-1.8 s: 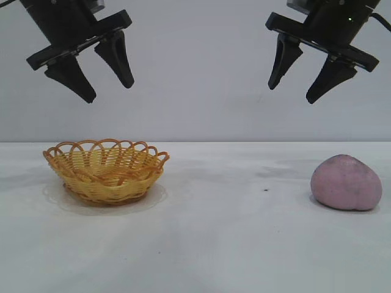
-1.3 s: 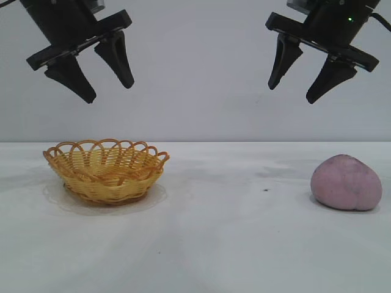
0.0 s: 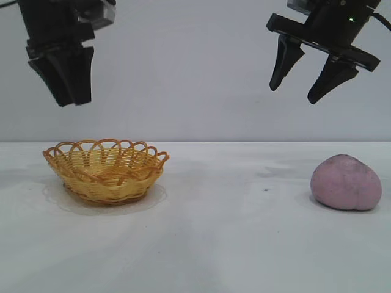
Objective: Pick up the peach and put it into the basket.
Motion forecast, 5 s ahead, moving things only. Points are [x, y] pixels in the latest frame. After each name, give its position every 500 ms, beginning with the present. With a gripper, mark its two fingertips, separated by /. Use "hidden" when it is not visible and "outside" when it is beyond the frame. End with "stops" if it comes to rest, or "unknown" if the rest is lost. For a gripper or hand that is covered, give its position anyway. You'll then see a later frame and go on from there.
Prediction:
yellow wicker basket: [106, 172] [106, 172] [125, 154] [148, 131] [173, 121] [191, 155] [195, 177] stops
left gripper: [64, 105]/[83, 103] [72, 145]/[88, 147] [82, 138]/[97, 139] [94, 120]/[106, 117] [106, 118]/[116, 112] [119, 161]/[128, 152] [117, 188]/[147, 167] [76, 175]/[132, 150] [21, 134]/[72, 134] outside outside

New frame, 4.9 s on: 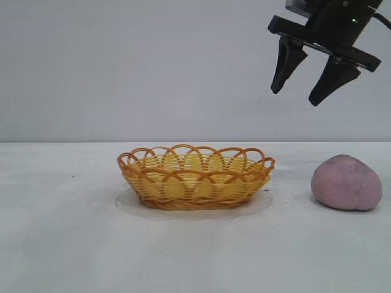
pink peach: [346, 183] [346, 183] [346, 183] [346, 183] [346, 183] [346, 183] [346, 183] [346, 183] [346, 185] [338, 146] [277, 97]
right gripper: [274, 93]/[314, 105] [278, 95]/[317, 106] [281, 97]/[320, 107] [285, 99]/[324, 109] [304, 88]/[341, 95] [324, 76]/[359, 81] [339, 75]/[372, 76] [327, 125]/[358, 123] [329, 174]/[355, 169] [333, 136]/[345, 131] [278, 84]/[290, 79]

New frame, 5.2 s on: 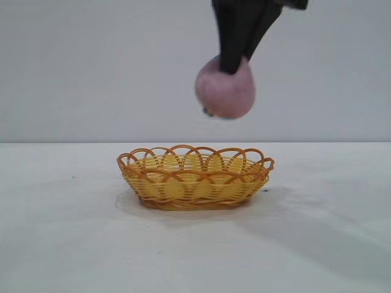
pink peach: [225, 87] [203, 141] [195, 158] [189, 168] stops
right gripper: [229, 73]/[241, 68] [202, 130]/[215, 126] [220, 119]/[242, 116] [269, 94]/[295, 91] [341, 64]/[354, 62] [386, 46]/[390, 44] outside outside outside outside outside

